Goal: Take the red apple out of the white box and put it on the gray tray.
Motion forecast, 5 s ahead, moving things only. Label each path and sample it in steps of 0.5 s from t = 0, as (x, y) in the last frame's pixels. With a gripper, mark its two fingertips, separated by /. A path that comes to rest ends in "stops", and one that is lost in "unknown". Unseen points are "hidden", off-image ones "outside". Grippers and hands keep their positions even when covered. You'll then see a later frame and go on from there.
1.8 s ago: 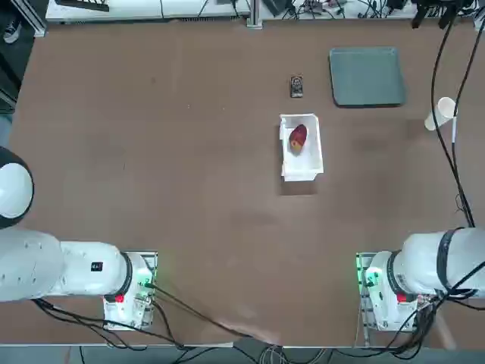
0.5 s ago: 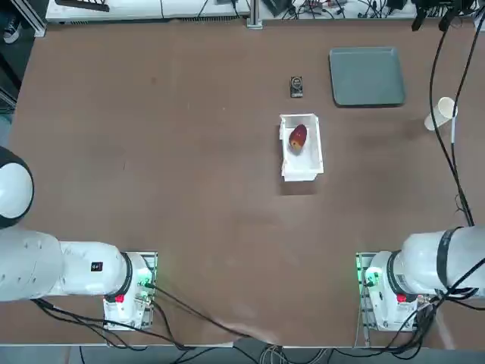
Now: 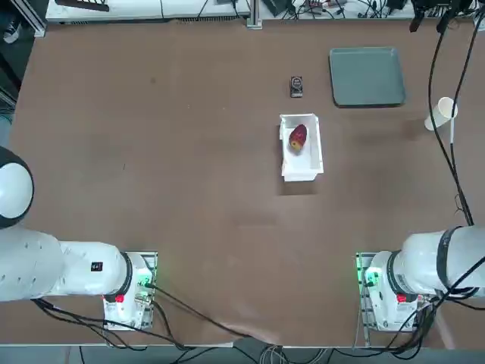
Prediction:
right gripper: (411, 31)/(440, 33) (390, 32)/(416, 40) (368, 45)/(390, 58) (347, 59)/(363, 77) (325, 73)/(337, 95) (311, 86)/(320, 108) (303, 101)/(311, 123) (300, 112)/(308, 134) (297, 121)/(306, 142) (296, 124)/(304, 145) (295, 126)/(303, 147)

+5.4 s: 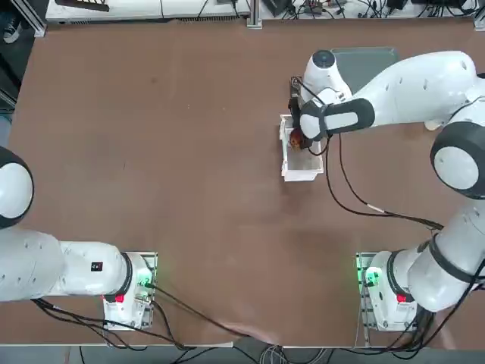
red apple: (298, 137) (298, 137) (298, 137) (298, 136) (298, 136) (301, 129) (316, 113) (330, 96) (355, 79) (371, 71) (374, 72)
right gripper: (295, 127)/(302, 149) (295, 127)/(302, 149) (295, 127)/(302, 149) (296, 129)/(301, 149) (295, 128)/(301, 148) (298, 122)/(305, 140) (313, 104)/(320, 123) (327, 86)/(336, 105) (349, 70)/(363, 87) (364, 65)/(381, 75) (367, 67)/(385, 74)

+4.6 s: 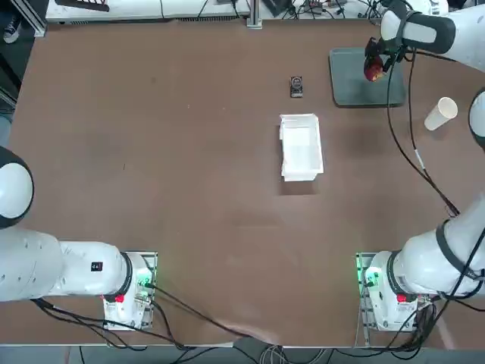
red apple: (374, 70) (374, 73) (374, 76) (374, 79) stops
right gripper: (367, 64)/(384, 72) (367, 68)/(385, 74) (368, 71)/(385, 77) (368, 72)/(386, 78) (369, 70)/(388, 77) (378, 55)/(398, 60) (386, 42)/(407, 44) outside outside outside outside

